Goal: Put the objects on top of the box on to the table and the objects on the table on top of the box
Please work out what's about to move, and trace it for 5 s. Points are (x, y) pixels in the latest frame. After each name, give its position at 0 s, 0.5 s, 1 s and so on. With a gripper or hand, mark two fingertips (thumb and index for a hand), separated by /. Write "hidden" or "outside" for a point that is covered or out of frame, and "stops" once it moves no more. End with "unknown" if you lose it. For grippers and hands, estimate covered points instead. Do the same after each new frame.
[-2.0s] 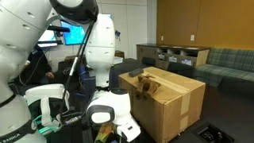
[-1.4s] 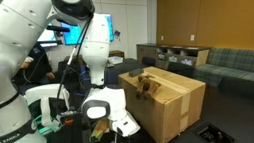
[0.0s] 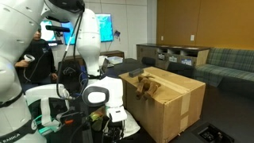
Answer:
hand (holding controller) on the left: (26, 60)/(29, 63) (24, 63)/(26, 66) (22, 66)/(24, 69) (24, 66)/(27, 69) (26, 68)/(29, 71) (26, 70)/(29, 72) (27, 70)/(30, 72) (27, 71)/(30, 73) (29, 69)/(32, 71) (34, 63)/(37, 65) (37, 54)/(41, 56)
gripper: outside/(117, 140) outside/(116, 141) outside outside outside/(121, 141) outside/(121, 141) outside outside outside outside (122, 123)/(122, 123)

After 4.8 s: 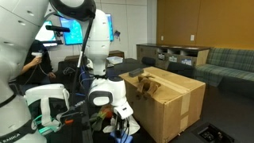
rolled blue cloth: (121, 138) (121, 121) (112, 109) (107, 100) (111, 90) (119, 71) (129, 59) (137, 60) (148, 64) (159, 71) (165, 75)
hand (holding controller) on the left: (38, 57)/(42, 59) (35, 49)/(39, 51) (34, 46)/(37, 48) (34, 38)/(38, 40) (40, 33)/(43, 35) (47, 31)/(51, 33) (57, 33)/(61, 34) (67, 34)/(70, 35) (71, 38)/(74, 39) (70, 40)/(73, 41) (66, 37)/(69, 38)
gripper: (122, 132)/(122, 132) (121, 116)/(121, 116) (112, 106)/(112, 106) (106, 100)/(106, 100) (110, 91)/(110, 91) (118, 74)/(118, 74) (126, 63)/(126, 63) (133, 63)/(133, 63) (144, 68)/(144, 68) (155, 75)/(155, 75) (161, 76)/(159, 75)

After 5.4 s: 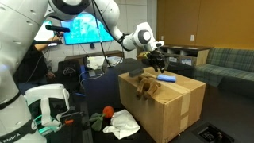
dark grey block: (136, 73) (136, 73) (136, 73) (136, 73) (136, 73) (136, 73) (136, 73) (136, 73) (137, 73) (137, 73) (129, 70)
hand (holding controller) on the left: (59, 34)/(62, 35) (52, 34)/(56, 35) (52, 35)/(56, 36) (52, 37)/(56, 38) (52, 38)/(56, 40) (55, 41)/(58, 42) (57, 43)/(60, 44) (58, 44)/(62, 46) (58, 44)/(62, 46) (53, 38)/(57, 39) (45, 35)/(49, 37)
gripper: (163, 73)/(157, 72) (153, 66)/(145, 64) (141, 70)/(133, 66) (134, 73)/(126, 68) (132, 73)/(124, 68) (132, 73)/(124, 68) (134, 73)/(126, 70) (138, 76)/(129, 74) (138, 77)/(132, 75) (137, 76)/(132, 75) (129, 72)/(123, 71)

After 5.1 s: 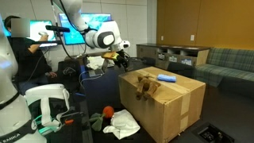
dark grey block: (127, 69) (113, 76) (102, 82) (97, 86) (99, 89) (100, 93) (98, 104) stops
hand (holding controller) on the left: (44, 35)/(48, 37) (41, 41)/(45, 43) (40, 47)/(44, 49) (46, 54)/(50, 55) (49, 54)/(54, 54) (52, 54)/(57, 54) (50, 51)/(56, 51) (51, 52)/(56, 52) (51, 55)/(57, 55) (50, 57)/(56, 56) (50, 58)/(56, 57)
hand (free) on the right: (53, 74)/(57, 76) (45, 75)/(49, 77) (38, 77)/(42, 78) stops
gripper: (127, 71)/(122, 70) (113, 74)/(107, 73) (99, 84)/(94, 83) (94, 89)/(89, 88) (94, 94)/(90, 92) (98, 96)/(95, 94) (98, 97)/(92, 93) (99, 96)/(92, 92) (104, 98)/(97, 95) (108, 103)/(101, 99) (110, 106)/(103, 101)

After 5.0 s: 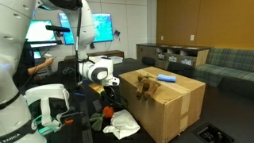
orange plush vegetable with green leaves: (102, 118) (102, 118) (102, 118) (102, 118) (101, 119) (100, 119) (101, 116) (101, 112) (100, 101) (104, 86) (115, 72)
hand (holding controller) on the left: (50, 58)/(56, 57) (50, 59)/(56, 58) (50, 61)/(55, 60) (49, 62)/(55, 61) (48, 62)/(52, 63) (47, 60)/(51, 61) (45, 53)/(49, 54) (43, 46)/(47, 47) (45, 38)/(49, 39) (49, 32)/(53, 33) (54, 32)/(58, 33)
hand (free) on the right: (38, 77)/(42, 79) (37, 77)/(41, 79) (37, 77)/(41, 79) (37, 77)/(41, 79) (37, 77)/(41, 79) (37, 77)/(41, 79) (39, 77)/(43, 79) (41, 77)/(45, 79) (44, 76)/(48, 78) (47, 75)/(51, 77) (48, 76)/(52, 78)
gripper: (110, 106)/(103, 101) (110, 109)/(103, 103) (110, 110)/(104, 103) (111, 112)/(104, 105) (111, 114)/(104, 108) (109, 114)/(106, 111) (109, 112)/(108, 111) (107, 106)/(106, 105) (105, 95)/(104, 94) (109, 78)/(108, 78) (122, 63)/(121, 63)

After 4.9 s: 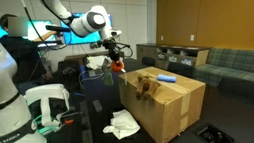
orange plush vegetable with green leaves: (113, 72) (120, 72) (126, 71) (130, 72) (132, 73) stops
hand (holding controller) on the left: (52, 31)/(56, 32) (59, 34)/(62, 35) (65, 37)/(68, 39) (67, 39)/(70, 41) (66, 39)/(69, 41) (64, 36)/(68, 38) (58, 31)/(62, 32) (51, 26)/(57, 27) (39, 21)/(45, 22) (23, 15)/(28, 17) (14, 16)/(20, 17)
gripper: (118, 66)/(117, 66) (130, 59)/(129, 58) (133, 64)/(132, 63) (137, 71)/(136, 70) (139, 71)/(138, 71) (142, 71)/(138, 70) (145, 69)/(139, 67) (147, 64)/(141, 63) (145, 55)/(139, 56) (128, 42)/(124, 47) (97, 35)/(99, 41)

